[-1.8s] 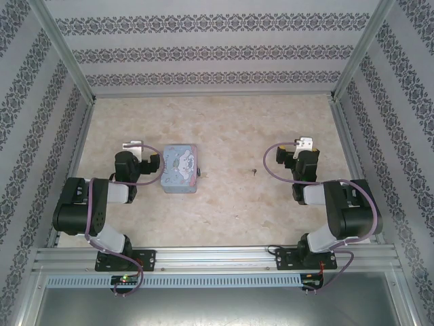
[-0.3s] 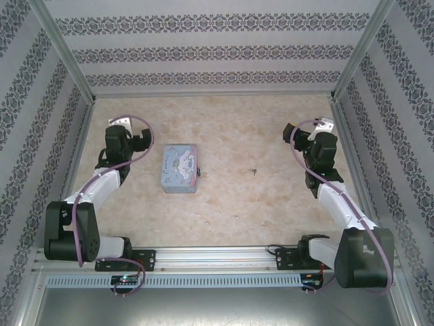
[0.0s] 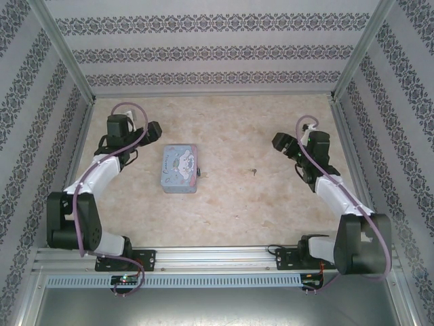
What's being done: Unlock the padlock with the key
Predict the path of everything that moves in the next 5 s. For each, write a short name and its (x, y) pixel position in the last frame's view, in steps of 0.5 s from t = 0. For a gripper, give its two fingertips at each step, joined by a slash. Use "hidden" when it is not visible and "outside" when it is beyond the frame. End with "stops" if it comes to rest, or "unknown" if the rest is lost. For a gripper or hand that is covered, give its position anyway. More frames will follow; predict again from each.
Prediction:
blue cartoon tin box: (180, 168) (191, 171) (205, 169) (207, 166) (210, 164) (212, 161) stops
small blue padlock: (199, 173) (208, 179) (215, 185) (214, 183) (214, 180) (212, 178) stops
robot's left gripper: (137, 135)/(157, 128) (183, 145)/(201, 139) (183, 142)/(204, 136) (169, 176)/(188, 166) (186, 168)/(203, 158) (189, 154)/(206, 143) (189, 151)/(205, 141) (177, 151)/(193, 140) (178, 160)/(194, 150) (185, 168)/(201, 158) (188, 170)/(205, 161)
robot's right gripper: (276, 136)/(291, 144) (235, 166)/(249, 171) (224, 182)/(240, 185) (226, 149)/(240, 155) (222, 151)/(236, 158) (222, 150)/(234, 158) (221, 149)/(234, 158) (243, 147)/(255, 154) (254, 162)/(261, 165) (250, 164)/(257, 166) (246, 175)/(254, 177)

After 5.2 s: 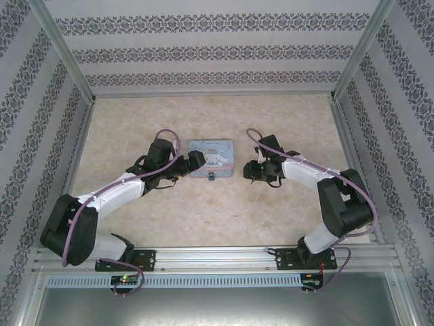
robot's left gripper: (188, 170)/(205, 161) (189, 168)/(205, 159) (189, 168)/(206, 159) (190, 168)/(206, 158) (190, 166)/(206, 156) (197, 163)/(210, 150) (213, 155)/(218, 137) (222, 150)/(223, 137) (227, 148)/(227, 138) (229, 147)/(229, 140) (228, 145)/(228, 143)
robot's right gripper: (247, 174)/(258, 176) (246, 175)/(257, 175) (249, 177)/(257, 176) (251, 175)/(251, 175) (252, 171)/(253, 171) (247, 160)/(247, 160) (236, 146)/(237, 146) stops

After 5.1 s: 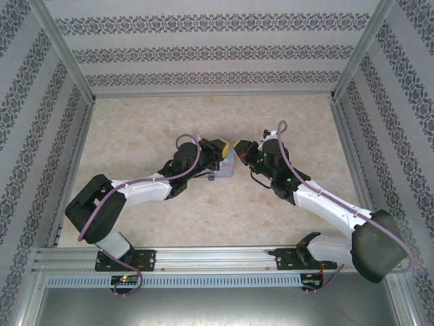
small metal key on a ring: (231, 147) (228, 148) (224, 146) (226, 143) (227, 140) stops
robot's left gripper: (228, 144)/(228, 143) (227, 144)/(227, 144) (222, 140)/(222, 140) (223, 138)/(223, 138) (224, 132)/(224, 132) stops
robot's right gripper: (235, 145)/(235, 145) (237, 141)/(242, 148) (236, 147)/(242, 153) (231, 141)/(234, 144) (230, 134)/(231, 137) (228, 135)/(229, 137) (227, 137)/(228, 138) stops

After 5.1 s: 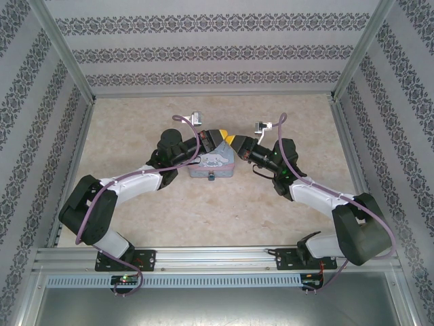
small metal key on a ring: (226, 139) (227, 139) (227, 140) (229, 147) (231, 156) (230, 156) (221, 156) (217, 155) (216, 153) (214, 151) (214, 147)
robot's left gripper: (227, 133)/(227, 133) (227, 133)/(227, 132) (207, 130)/(217, 126) (191, 156)/(204, 153) (190, 164)/(202, 160) (201, 157)/(207, 145) (216, 153)/(218, 144) (217, 150)/(218, 145) (218, 151)/(219, 148) (219, 150)/(219, 149) (212, 137)/(212, 137)
robot's right gripper: (227, 139)/(227, 139) (228, 139)/(228, 139) (230, 141)/(230, 141) (230, 149)/(230, 149) (234, 156)/(234, 156) (234, 159)/(234, 159) (220, 156)/(221, 155) (220, 154)/(221, 154) (220, 154)/(221, 154) (217, 158)/(227, 150) (242, 141)/(254, 143)

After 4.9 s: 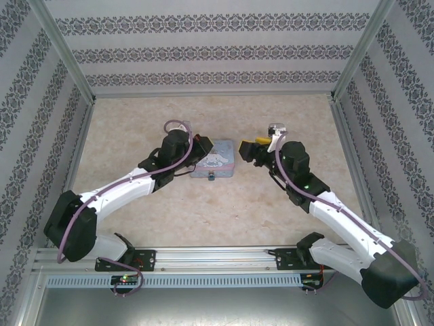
small metal key on a ring: (212, 149) (222, 136) (227, 128) (227, 130) stops
robot's left gripper: (212, 142)/(212, 142) (222, 124)/(222, 124) (226, 116)/(226, 116) (226, 118)/(226, 117) (226, 118)/(226, 118) (225, 118)/(226, 118) stops
robot's right gripper: (241, 141)/(255, 140) (238, 135)/(243, 140) (237, 124)/(238, 128) (234, 121)/(234, 125) (231, 123)/(230, 126) (228, 126)/(228, 129) stops

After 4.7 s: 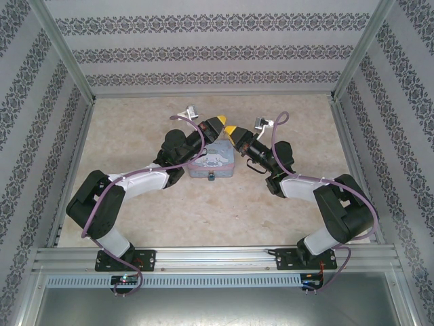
small metal key on a ring: (225, 130) (227, 132) (229, 142) (219, 147) stops
robot's left gripper: (224, 118)/(224, 118) (211, 124)/(218, 119) (191, 154)/(206, 152) (200, 186)/(215, 188) (204, 182)/(218, 186) (206, 179)/(221, 182) (210, 174)/(223, 177) (215, 172)/(228, 174) (218, 171)/(229, 171) (219, 172)/(228, 169) (218, 171)/(225, 169)
robot's right gripper: (226, 128)/(226, 128) (230, 131)/(230, 132) (231, 141)/(231, 141) (221, 145)/(221, 145) stops

